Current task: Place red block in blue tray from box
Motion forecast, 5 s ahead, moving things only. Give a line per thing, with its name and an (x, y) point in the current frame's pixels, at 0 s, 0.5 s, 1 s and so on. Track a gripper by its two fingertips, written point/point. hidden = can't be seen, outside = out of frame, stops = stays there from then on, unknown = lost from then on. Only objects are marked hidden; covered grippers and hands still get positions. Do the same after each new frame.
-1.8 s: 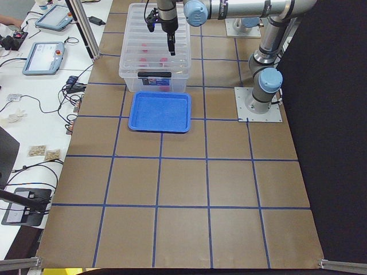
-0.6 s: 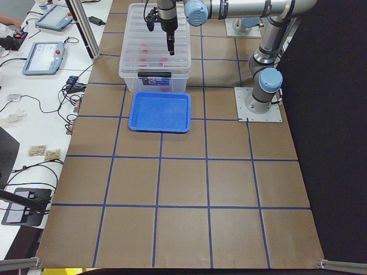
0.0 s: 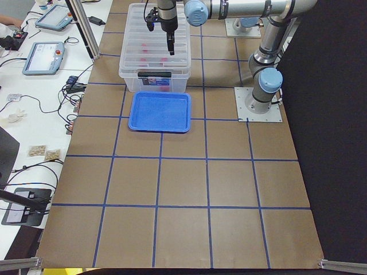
clear plastic box lid: (156, 36) (156, 32) (157, 28) (157, 22) (157, 16) stops
black robot gripper: (172, 55)/(171, 52) (172, 57)/(171, 53) (170, 59)/(170, 55) (167, 59)/(167, 55) (164, 59)/(163, 55) (162, 61)/(164, 57) (161, 63)/(166, 59) (162, 68)/(167, 64) (163, 72)/(167, 68) (163, 76)/(167, 72) (162, 77)/(166, 74)

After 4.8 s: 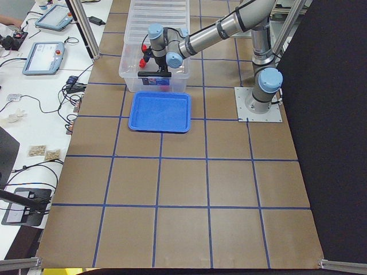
red block: hidden hidden hidden hidden hidden hidden (151, 69) (153, 86) (154, 102) (155, 111) (156, 116)
black robot gripper: (162, 77)/(166, 73) (162, 78)/(166, 74) (162, 78)/(165, 75) (162, 77)/(165, 74) (160, 73)/(162, 70) (155, 68)/(155, 65) (152, 72)/(152, 68) (153, 89)/(154, 85) (154, 105)/(156, 101) (155, 115)/(158, 111) (155, 119)/(159, 115)

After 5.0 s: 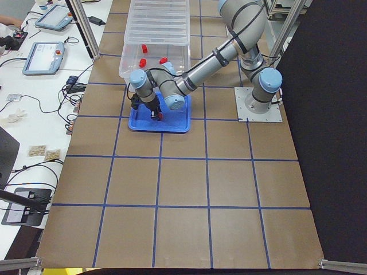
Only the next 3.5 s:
clear plastic box lid: (157, 14) (157, 19) (157, 24) (156, 33) (156, 37) stops
black robot gripper: (155, 120)/(159, 115) (153, 107)/(154, 103) (151, 94)/(150, 90) (156, 74)/(155, 70) (166, 56)/(165, 52) (167, 55)/(166, 51) (169, 53)/(168, 49) (170, 52)/(169, 48)

